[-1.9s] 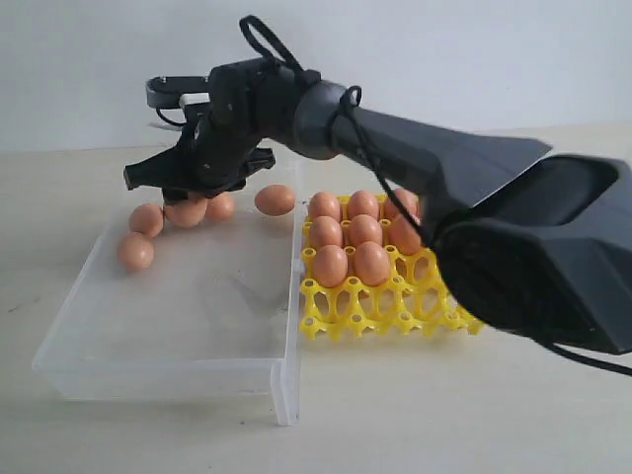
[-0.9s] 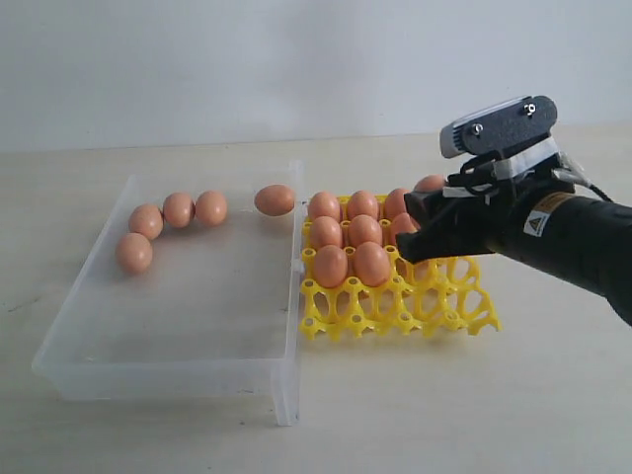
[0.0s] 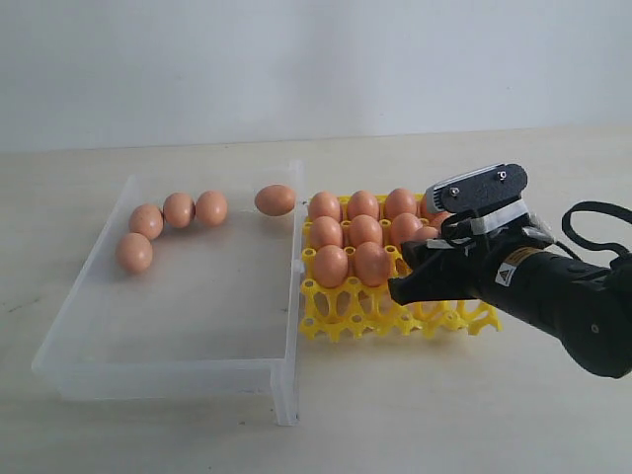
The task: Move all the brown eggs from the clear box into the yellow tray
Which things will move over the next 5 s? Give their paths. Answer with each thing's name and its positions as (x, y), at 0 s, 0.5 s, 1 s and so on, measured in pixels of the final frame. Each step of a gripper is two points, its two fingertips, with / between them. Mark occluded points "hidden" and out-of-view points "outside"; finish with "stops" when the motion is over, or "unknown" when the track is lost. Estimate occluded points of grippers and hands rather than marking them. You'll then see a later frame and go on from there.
brown egg: (424, 246) (420, 251) (415, 257) (415, 260) (416, 262) hidden hidden hidden hidden (416, 262) (416, 262)
brown egg: (134, 253) (134, 253) (134, 253) (134, 253) (134, 253) (134, 253) (134, 253) (142, 243) (152, 230) (162, 217) hidden
robot's right gripper: (402, 252)/(442, 237) (399, 255)/(439, 242) (394, 268)/(442, 252) (395, 196)/(449, 183) (201, 201)/(257, 193) (97, 217)/(148, 220) (115, 242)/(163, 243) (109, 246)/(158, 246) (122, 257)/(161, 253) (139, 221)/(177, 206) (249, 240)/(282, 211)

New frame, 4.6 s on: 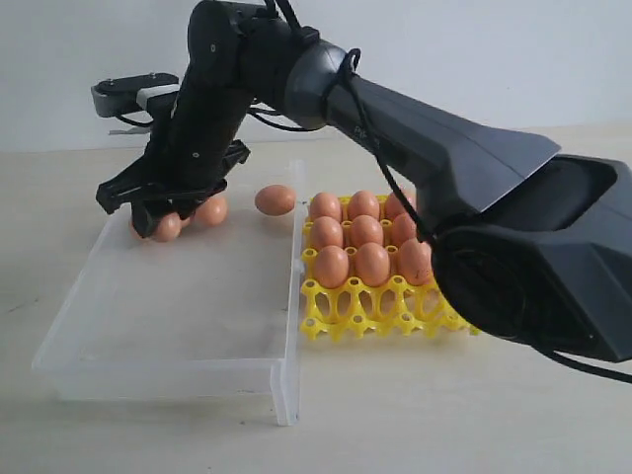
brown egg: (165, 224) hidden (433, 210) (441, 222) (450, 235) (458, 247) (457, 264) (462, 266) stops
robot's right gripper: (141, 228)/(180, 212) (257, 229)/(292, 200) (412, 235)/(455, 216) (459, 256)/(502, 243) (439, 258)/(479, 245) (439, 265)/(479, 252) (440, 265)/(486, 250) (459, 243)/(508, 233) (448, 248)/(500, 243) (275, 207)/(321, 197) (184, 164)/(229, 169)

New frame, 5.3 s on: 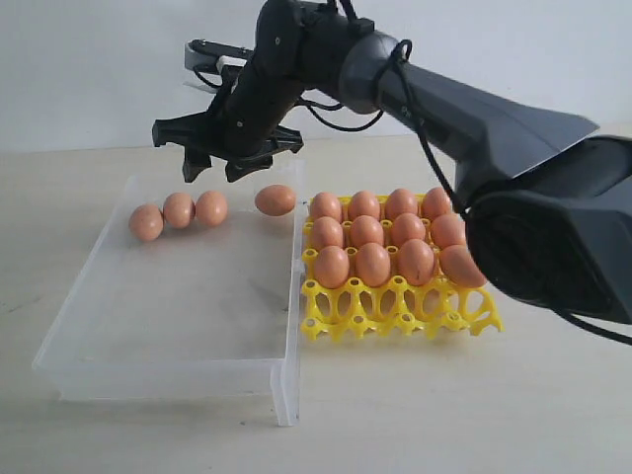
brown egg: (210, 208) (210, 208) (210, 208) (210, 208) (212, 209) (206, 222) (285, 247) (338, 263) (333, 271) (328, 276) (327, 277)
robot's right gripper: (187, 174)/(230, 175) (188, 183)/(227, 183) (194, 194)/(232, 193) (195, 197)/(234, 195) (195, 212)/(235, 209) (180, 204)/(217, 194) (269, 218)/(311, 193) (330, 308)/(369, 280) (311, 291)/(349, 266) (304, 294)/(342, 269) (306, 298)/(345, 273)

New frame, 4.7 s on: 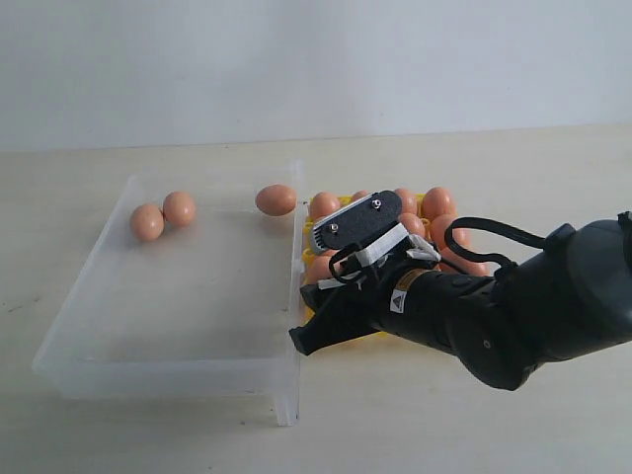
brown egg: (327, 277) (327, 277) hidden hidden (332, 298) stops
robot's right gripper: (305, 297)/(343, 272) (307, 297)/(346, 273) (305, 302)/(355, 274) (308, 296)/(360, 269) (207, 212)/(262, 195) (138, 180)/(192, 178) (157, 192)/(206, 197) (158, 191)/(204, 197) (158, 193)/(203, 199) (154, 202)/(198, 206) (163, 207)/(197, 209)

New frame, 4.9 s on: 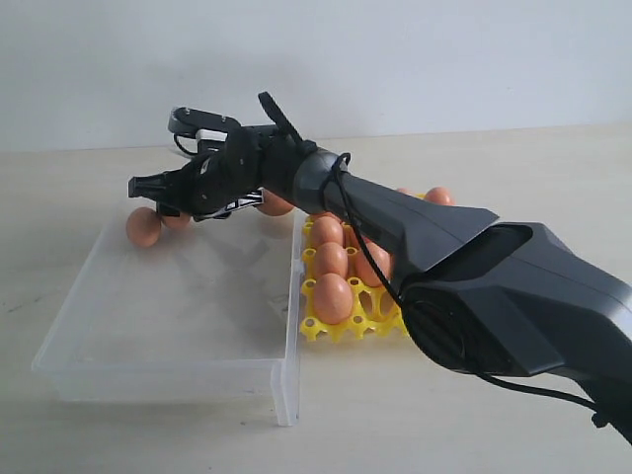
brown egg: (176, 212) (193, 201) (234, 188) (297, 201) (368, 267) (381, 291) (373, 291) (375, 294) (378, 298) stops
robot's right gripper: (161, 207)/(195, 210) (176, 200)/(211, 193) (222, 198)/(258, 184) (282, 214)/(320, 195) (357, 285)/(396, 266) (366, 301)/(404, 284) (356, 303)/(393, 287) (356, 309)/(405, 288) (362, 271)/(413, 254) (250, 168)/(301, 157) (122, 184)/(175, 185)

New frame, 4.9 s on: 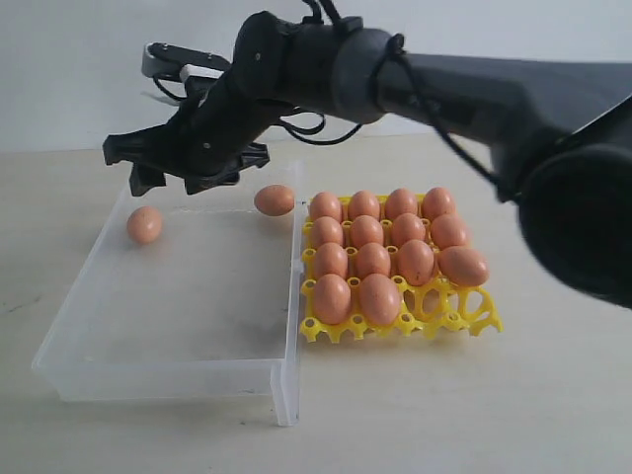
robot's right gripper: (133, 186)/(186, 186) (114, 196)/(164, 200) (119, 194)/(167, 199) (126, 211)/(173, 215) (124, 210)/(171, 214) (125, 216)/(170, 220) (124, 219)/(163, 222) (149, 224)/(149, 224) (118, 197)/(163, 212) (122, 189)/(166, 214) (120, 201)/(163, 225)

